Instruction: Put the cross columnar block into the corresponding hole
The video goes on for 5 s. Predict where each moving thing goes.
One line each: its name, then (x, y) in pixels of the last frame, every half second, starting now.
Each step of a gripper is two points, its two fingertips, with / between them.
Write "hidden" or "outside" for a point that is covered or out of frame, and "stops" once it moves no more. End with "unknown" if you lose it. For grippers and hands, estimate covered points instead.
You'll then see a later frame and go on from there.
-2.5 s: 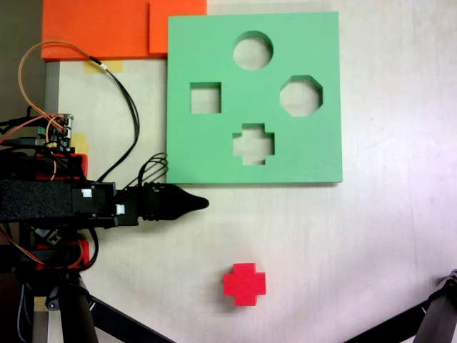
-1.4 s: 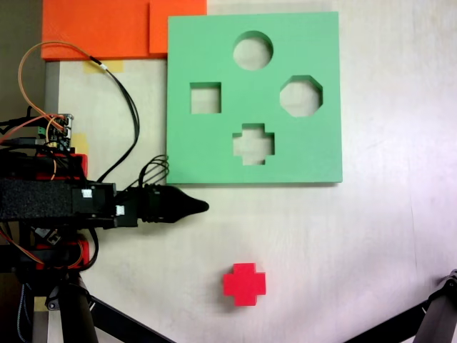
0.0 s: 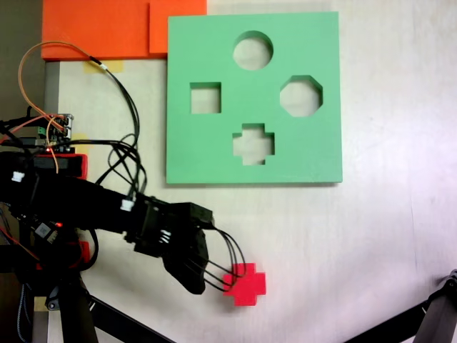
red cross-shaped block: (245, 284) (245, 284) (245, 284) (245, 284) (247, 262) (248, 240) (242, 182) (230, 151) (234, 149) (246, 144) (251, 138)
gripper: (222, 275)/(179, 225) (252, 307)/(201, 240) (264, 313)/(218, 250) (250, 294)/(219, 252) (245, 293)/(215, 254) (251, 272)/(217, 235) (250, 192)/(207, 169) (244, 166)/(199, 148) (249, 165)/(204, 146) (267, 158)/(223, 140) (267, 149)/(223, 133)

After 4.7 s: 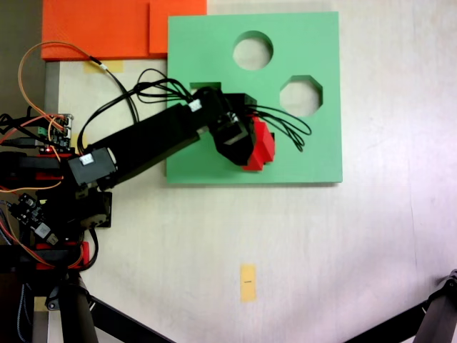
gripper: (267, 157)/(223, 139) (267, 148)/(222, 132) (260, 147)/(215, 131) (258, 154)/(214, 136) (265, 159)/(222, 140) (288, 173)/(224, 143) (286, 153)/(208, 127) (237, 194)/(180, 179) (229, 226)/(180, 212) (210, 221)/(171, 214) (205, 219)/(173, 214)

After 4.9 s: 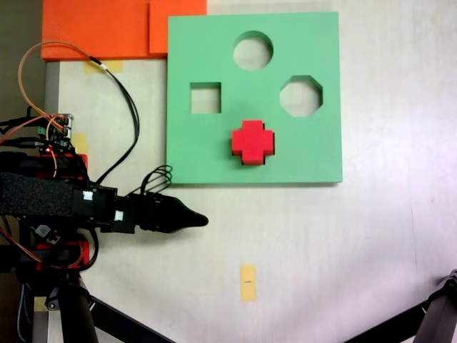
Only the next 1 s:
gripper: (208, 220)/(171, 214) (204, 211)/(174, 209) (204, 211)/(174, 209)

